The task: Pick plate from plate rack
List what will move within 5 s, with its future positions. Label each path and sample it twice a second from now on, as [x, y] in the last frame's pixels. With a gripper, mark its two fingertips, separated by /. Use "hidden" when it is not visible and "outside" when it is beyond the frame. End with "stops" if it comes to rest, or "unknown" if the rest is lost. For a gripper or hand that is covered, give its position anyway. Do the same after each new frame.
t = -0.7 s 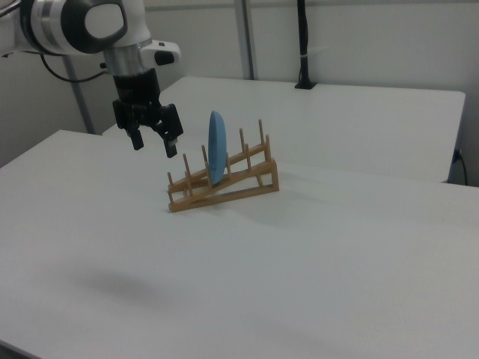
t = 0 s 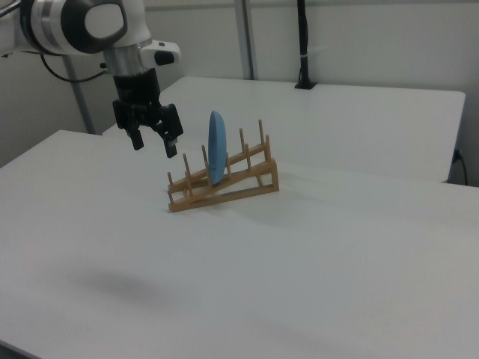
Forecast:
gripper: [172, 155]/[142, 149] [175, 155]/[145, 148] [190, 143]/[160, 137] [208, 128]/[179, 128] [223, 129]/[202, 130] [226, 136]/[214, 137] [225, 136]/[216, 137] [226, 137]/[217, 138] [224, 140]/[221, 140] [227, 139]/[225, 139] [230, 135]/[228, 135]

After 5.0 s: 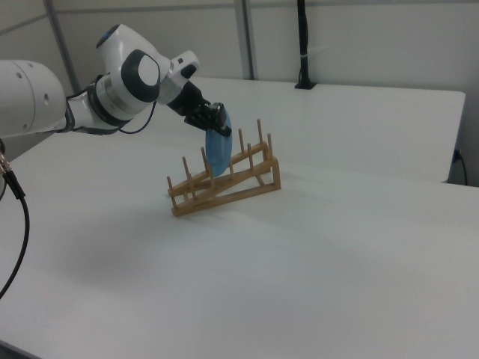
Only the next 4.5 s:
blue plate: [219, 140] [213, 121] [207, 103] [182, 127] [165, 170] [149, 214] [133, 258] [138, 266] stops
gripper: [230, 134]/[228, 134] [229, 108]/[227, 109] [221, 103]/[219, 103] [201, 127]/[199, 127] [175, 167]/[172, 167] [162, 211]/[160, 211] [173, 246]/[170, 246] [188, 249]/[178, 250] [203, 194]/[165, 196] [177, 152]/[145, 150]

